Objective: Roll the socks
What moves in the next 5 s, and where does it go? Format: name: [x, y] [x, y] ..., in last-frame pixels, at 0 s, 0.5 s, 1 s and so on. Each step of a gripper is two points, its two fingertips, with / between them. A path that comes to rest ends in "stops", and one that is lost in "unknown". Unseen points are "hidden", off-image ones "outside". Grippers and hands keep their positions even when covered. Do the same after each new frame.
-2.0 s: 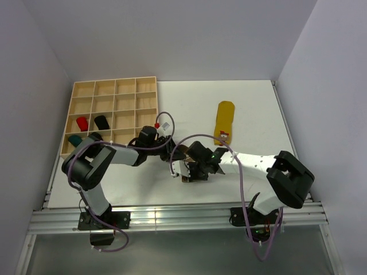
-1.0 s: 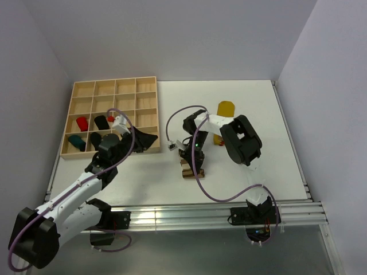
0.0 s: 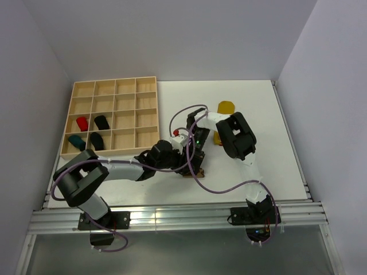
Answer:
robot's left gripper: [190, 165]/[195, 168] [190, 168]/[195, 171] [189, 170]/[194, 173] [191, 171]/[192, 173] [190, 170]/[191, 171] [191, 170]/[192, 170] [189, 176]/[190, 176] [188, 179]/[189, 178] [188, 179]/[189, 178] [184, 172]/[188, 171] [172, 143]/[175, 142]
robot's right gripper: [195, 174]/[195, 174] [195, 174]/[195, 173] [196, 175]/[196, 174] [196, 175]/[197, 174] [198, 160]/[200, 156] [208, 159]/[210, 151] [202, 180]/[202, 168] [197, 186]/[195, 173] [195, 183]/[194, 177] [195, 181]/[194, 177] [198, 183]/[197, 179]

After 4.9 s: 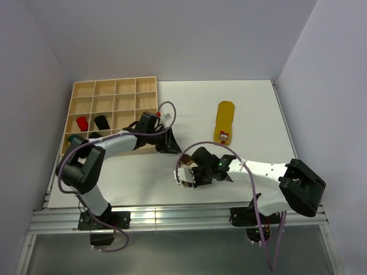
robot's left gripper: [177, 152]/[181, 151] [154, 130]/[155, 129] [175, 151]/[178, 151] [184, 168]/[189, 171] [189, 170]/[195, 175] [194, 174]/[195, 174] [194, 174]/[194, 174] [189, 170]/[189, 170] [189, 171]/[189, 171] [189, 173]/[189, 173] [188, 174]/[188, 174]
robot's right gripper: [198, 183]/[197, 178] [199, 182]/[198, 178] [198, 179]/[198, 177] [198, 178]/[198, 177] [198, 178]/[198, 177] [198, 178]/[199, 176] [200, 171]/[201, 166] [207, 162]/[209, 154] [200, 180]/[199, 166] [195, 183]/[194, 169] [193, 178]/[192, 173]

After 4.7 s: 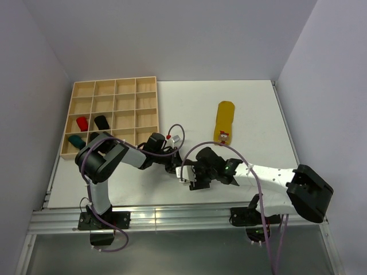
brown striped sock: [188, 171] [186, 172] [186, 172] [187, 172] [189, 172] [191, 173] [192, 173] [194, 174] [195, 174] [196, 174] [198, 174]
robot's left gripper: [189, 173]/[189, 173] [188, 173]/[188, 173] [181, 159]/[182, 158] [161, 156]/[162, 155] [168, 159]/[172, 160] [179, 166]/[186, 169] [184, 171]/[191, 177] [190, 174]/[192, 176] [191, 174]/[193, 176] stops
robot's right gripper: [195, 184]/[193, 170] [193, 178]/[192, 173] [192, 180]/[191, 174] [193, 177]/[192, 173] [195, 177]/[194, 175] [195, 178]/[195, 176] [195, 179]/[195, 177] [196, 179]/[197, 177] [197, 176]/[199, 173] [204, 169]/[206, 165] [212, 162]/[213, 156]

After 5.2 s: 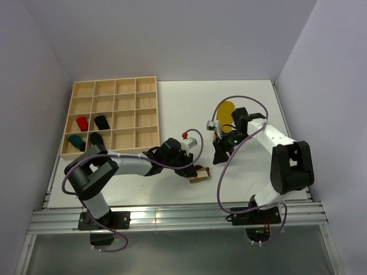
robot's left gripper: [195, 174]/[196, 175] [194, 174]/[196, 175] [196, 176]/[197, 176] [196, 176]/[197, 176] [196, 177]/[198, 177] [193, 175]/[196, 175] [179, 163]/[183, 162] [168, 153]/[176, 154] [166, 161]/[177, 164] [174, 167]/[187, 175] [187, 172]/[198, 185]
robot's right gripper: [213, 163]/[215, 156] [213, 172]/[215, 158] [206, 183]/[205, 166] [205, 183]/[203, 168] [204, 182]/[203, 175] [202, 181]/[202, 175] [199, 179]/[199, 173] [197, 179]/[197, 173] [198, 178]/[198, 173] [197, 178]/[197, 174] [198, 182]/[198, 179]

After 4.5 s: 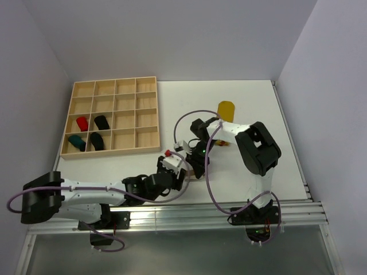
brown striped sock: [194, 174] [195, 175] [196, 175] [196, 175] [197, 176] [199, 175] [198, 173] [189, 154] [154, 124] [134, 116] [134, 119]
robot's left gripper: [173, 166]/[185, 173] [187, 172]/[197, 185] [190, 174]/[197, 188] [191, 172]/[197, 186] [194, 176]/[197, 183] [196, 177]/[199, 182] [196, 175]/[199, 180] [190, 160]/[194, 164] [148, 118]/[154, 118] [115, 116]/[120, 114] [121, 123]/[126, 122]
robot's right gripper: [197, 178]/[197, 174] [198, 181]/[198, 178] [199, 183]/[199, 180] [199, 183]/[200, 181] [201, 184]/[201, 182] [202, 184]/[204, 180] [206, 167]/[208, 162] [217, 140]/[221, 135] [222, 133]/[227, 128] [221, 129]/[227, 125] [221, 138]/[226, 134]

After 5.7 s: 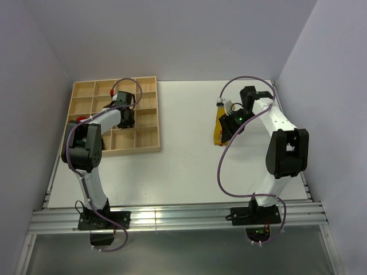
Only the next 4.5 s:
yellow sock with bear motif: [224, 123] [224, 123] [224, 123] [224, 123] [224, 123] [224, 123] [224, 124] [221, 126] [218, 138] [218, 143]
robot's left gripper: [123, 126]/[129, 124] [123, 126]/[129, 123] [119, 125]/[130, 121] [115, 116]/[127, 111] [115, 98]/[128, 92] [120, 99]/[131, 94] [123, 100]/[134, 95] [131, 107]/[141, 104] [164, 128]/[172, 129] [204, 153]/[211, 160]
robot's right gripper: [222, 142]/[227, 138] [222, 142]/[227, 137] [223, 141]/[228, 137] [226, 139]/[232, 134] [229, 148]/[232, 139] [225, 149]/[227, 139] [224, 146]/[225, 142] [221, 145]/[222, 143] [219, 159]/[219, 157] [220, 165]/[220, 164]

